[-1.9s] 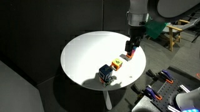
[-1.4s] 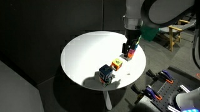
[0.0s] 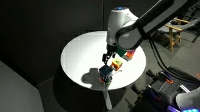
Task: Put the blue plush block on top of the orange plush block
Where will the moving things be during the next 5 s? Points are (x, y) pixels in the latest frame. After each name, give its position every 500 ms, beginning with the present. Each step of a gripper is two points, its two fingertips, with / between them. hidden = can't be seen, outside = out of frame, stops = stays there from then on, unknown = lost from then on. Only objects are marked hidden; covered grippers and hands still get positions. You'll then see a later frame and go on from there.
gripper: (114, 58)/(106, 64) (112, 59)/(105, 65) (112, 59)/(105, 65) (112, 61)/(105, 67) (111, 63)/(104, 69) (110, 64)/(104, 71) (110, 64)/(104, 72) (110, 65)/(103, 73) (110, 66)/(103, 73) (108, 68)/(104, 73) (108, 69)/(106, 72)

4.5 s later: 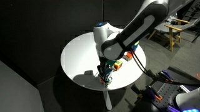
blue plush block: (106, 72) (106, 73) (106, 69) (110, 65) (114, 62) (116, 58) (117, 56) (117, 57) (118, 58) (118, 59) (118, 60)
gripper: (109, 68)/(104, 73) (108, 69)/(106, 72) (108, 66)/(107, 68) (110, 62)/(109, 63) (115, 58)/(114, 59) (118, 54)/(117, 55) (118, 53)/(117, 54) (118, 54)/(117, 55) (119, 55)/(118, 56) (120, 56)/(119, 57) (119, 56)/(119, 58)

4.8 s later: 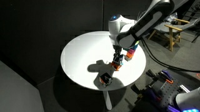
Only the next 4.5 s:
gripper: (119, 56)/(119, 57) (119, 57)/(118, 58) (119, 56)/(118, 59) (119, 54)/(116, 61) (118, 54)/(114, 62) (119, 55)/(115, 62) (116, 57)/(111, 64) (117, 56)/(109, 62) (121, 52)/(111, 57) (123, 49)/(113, 55)

